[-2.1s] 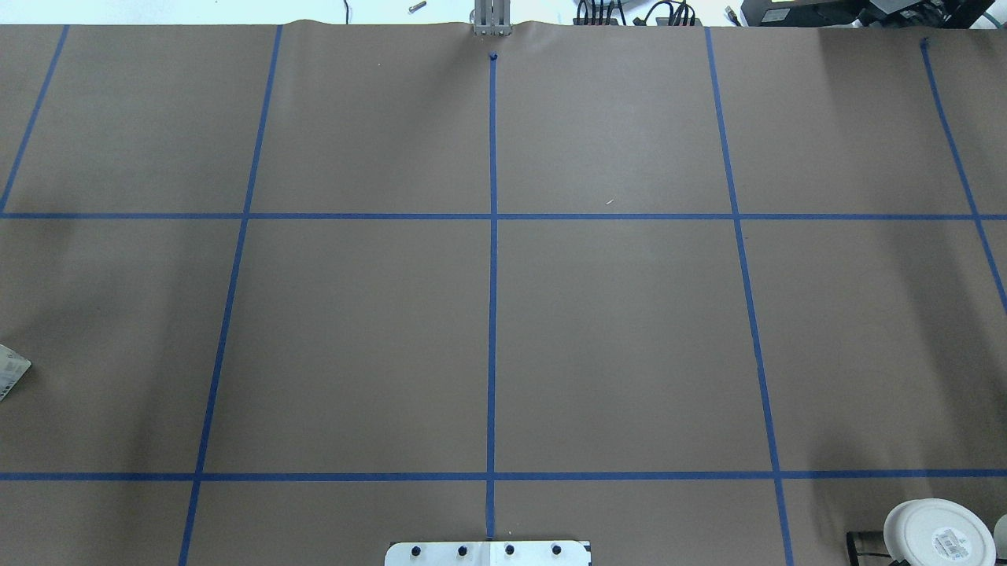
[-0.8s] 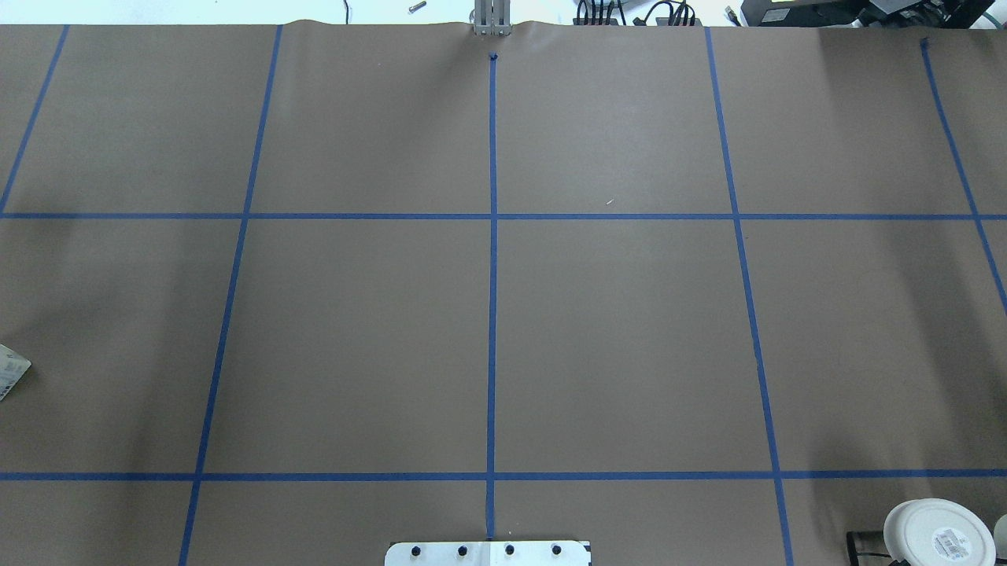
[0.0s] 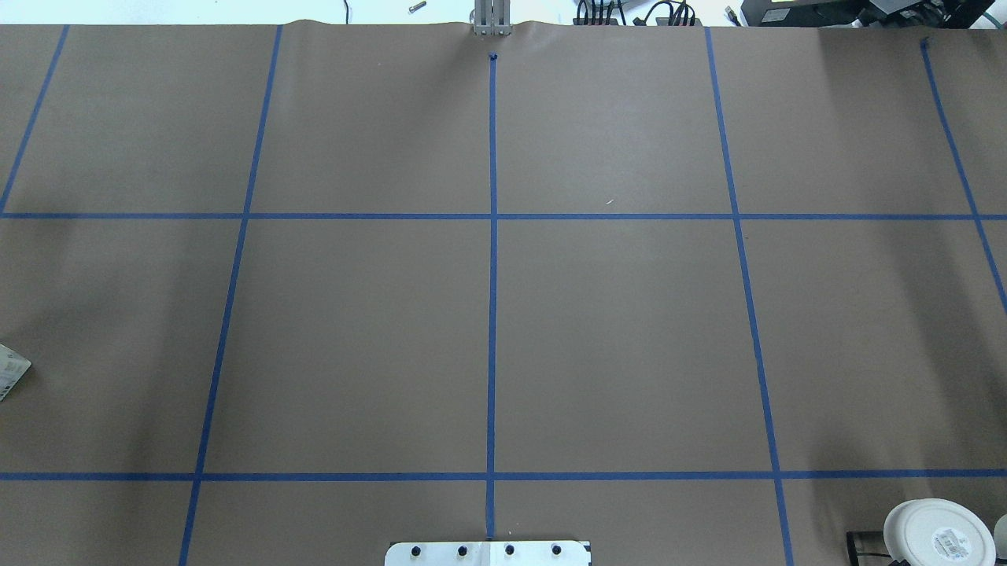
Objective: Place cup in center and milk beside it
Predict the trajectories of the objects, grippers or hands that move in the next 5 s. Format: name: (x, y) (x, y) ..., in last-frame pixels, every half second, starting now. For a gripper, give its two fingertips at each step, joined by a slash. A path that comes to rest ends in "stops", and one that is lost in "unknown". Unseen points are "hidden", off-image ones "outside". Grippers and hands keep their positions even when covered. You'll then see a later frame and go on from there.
robot's right gripper: outside outside outside outside outside outside outside outside outside outside (868, 74)/(871, 75)

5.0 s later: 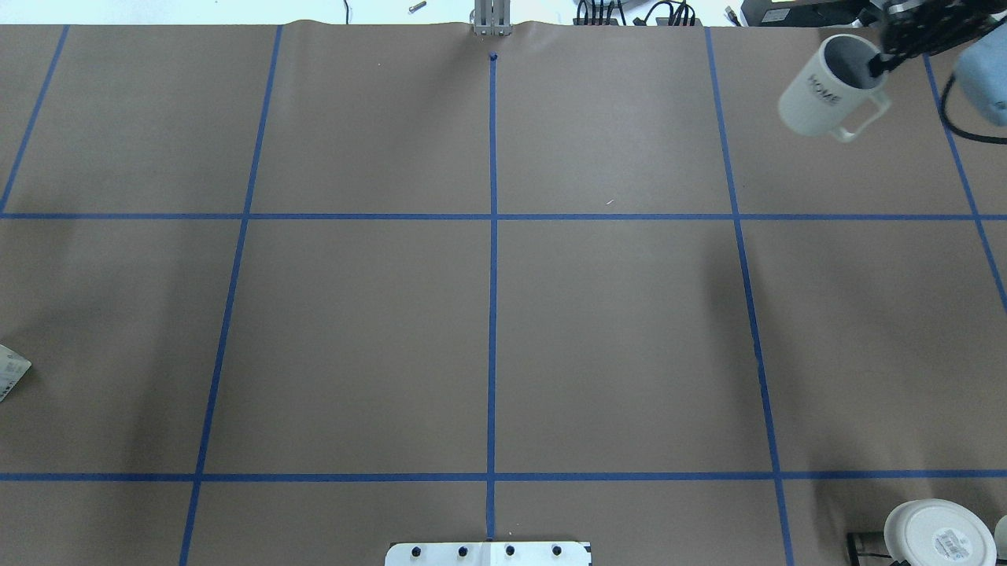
white mug: (831, 88) (640, 149) (552, 181) (529, 194) (513, 204) stops
robot's right gripper: (872, 74)/(875, 74) (650, 136)/(653, 136) (550, 179)/(552, 179) (541, 190)/(543, 190) (537, 192)/(542, 192) (516, 157)/(569, 162) (569, 107)/(630, 119) (618, 112)/(679, 126) (633, 121)/(694, 135) (637, 124)/(698, 138) (641, 127)/(701, 141)

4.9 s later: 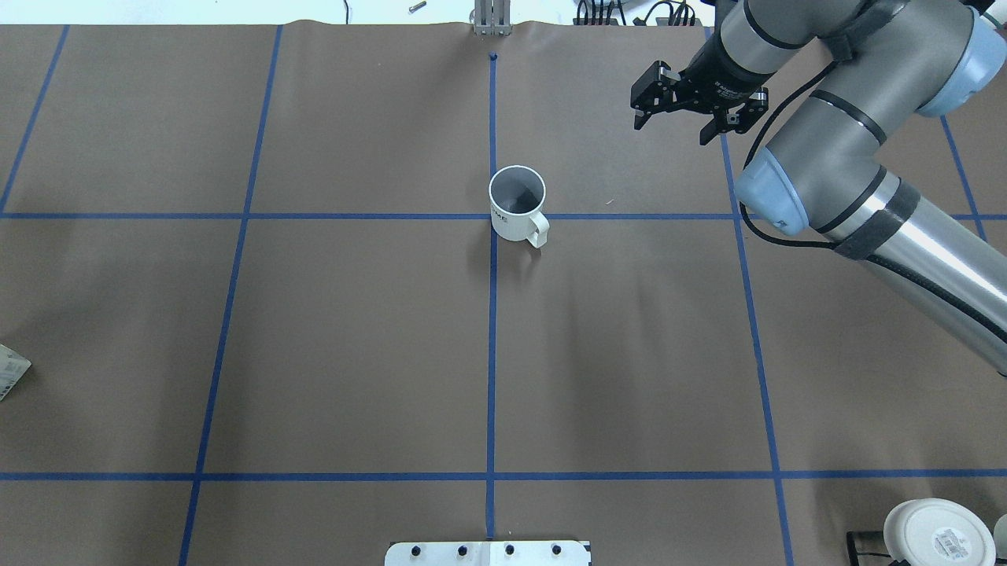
blue and white milk carton: (8, 371) (8, 371) (8, 371) (9, 370) (17, 338) (35, 261) (148, 188) (305, 176) (405, 180) (449, 187) (457, 187)
robot's left gripper: outside outside outside outside outside outside (87, 121)/(125, 127) (277, 128)/(312, 126) (386, 143)/(418, 140) (422, 153)/(454, 149) (428, 156)/(463, 152)
robot's right gripper: (640, 126)/(700, 139) (643, 131)/(703, 144) (648, 137)/(707, 150) (647, 140)/(706, 153) (646, 141)/(706, 154) (649, 143)/(708, 156) (649, 143)/(708, 156) (655, 148)/(715, 160) stops

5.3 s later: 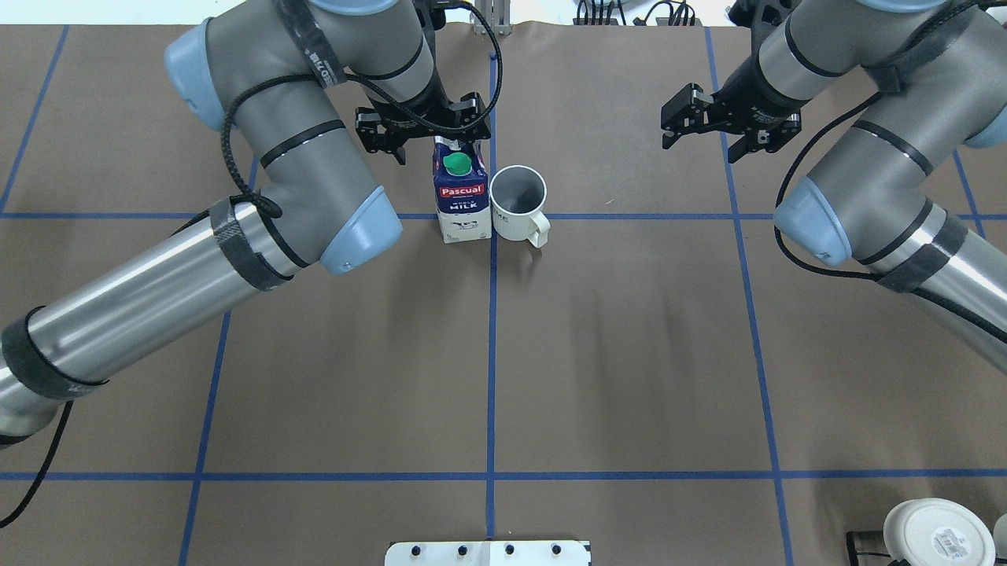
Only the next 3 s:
robot's left gripper: (405, 150)/(466, 144) (281, 107)/(349, 104) (6, 87)/(82, 82) outside outside stops
robot's right gripper: (667, 144)/(728, 157) (701, 118)/(762, 133) (838, 135)/(901, 144) (949, 204)/outside outside outside outside

